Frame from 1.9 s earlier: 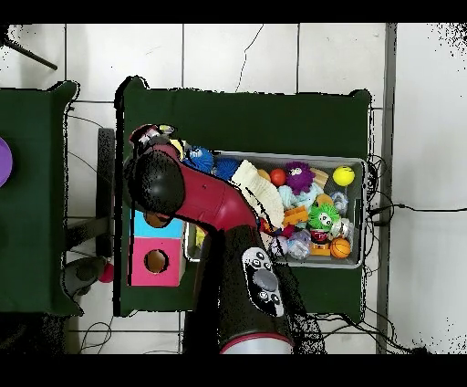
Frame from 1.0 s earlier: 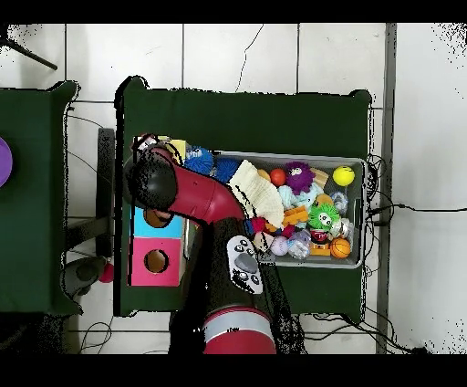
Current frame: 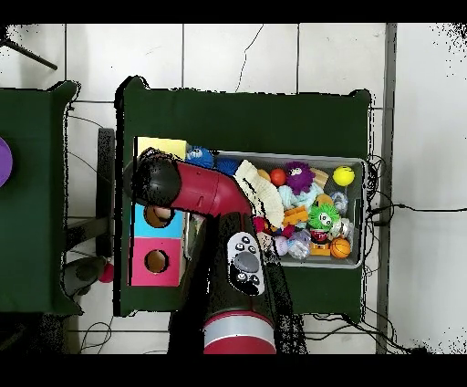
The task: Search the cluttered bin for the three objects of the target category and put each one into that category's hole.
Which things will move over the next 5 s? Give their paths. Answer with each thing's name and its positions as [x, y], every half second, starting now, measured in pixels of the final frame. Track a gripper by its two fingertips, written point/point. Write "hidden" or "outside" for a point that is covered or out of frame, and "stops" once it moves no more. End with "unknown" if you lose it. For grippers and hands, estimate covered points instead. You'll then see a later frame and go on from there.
gripper: [166, 163]/[166, 163] [165, 161]/[165, 161] [166, 159]/[166, 159] [168, 158]/[168, 158] [170, 157]/[170, 157] [172, 160]/[172, 160] [172, 161]/[172, 161] [162, 155]/[174, 161] [162, 156]/[174, 161] [159, 163]/[171, 169] [157, 169]/[170, 176]

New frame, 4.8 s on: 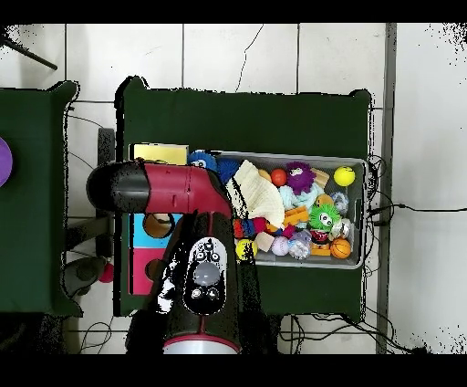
gripper: [157, 168]/[170, 174] [157, 169]/[169, 175] [169, 175]/[169, 175] [157, 171]/[168, 176] [155, 170]/[170, 176] [169, 175]/[169, 175] [168, 176]/[168, 176] [157, 176]/[157, 176] [143, 176]/[143, 176] [164, 178]/[164, 178] [173, 174]/[188, 179]

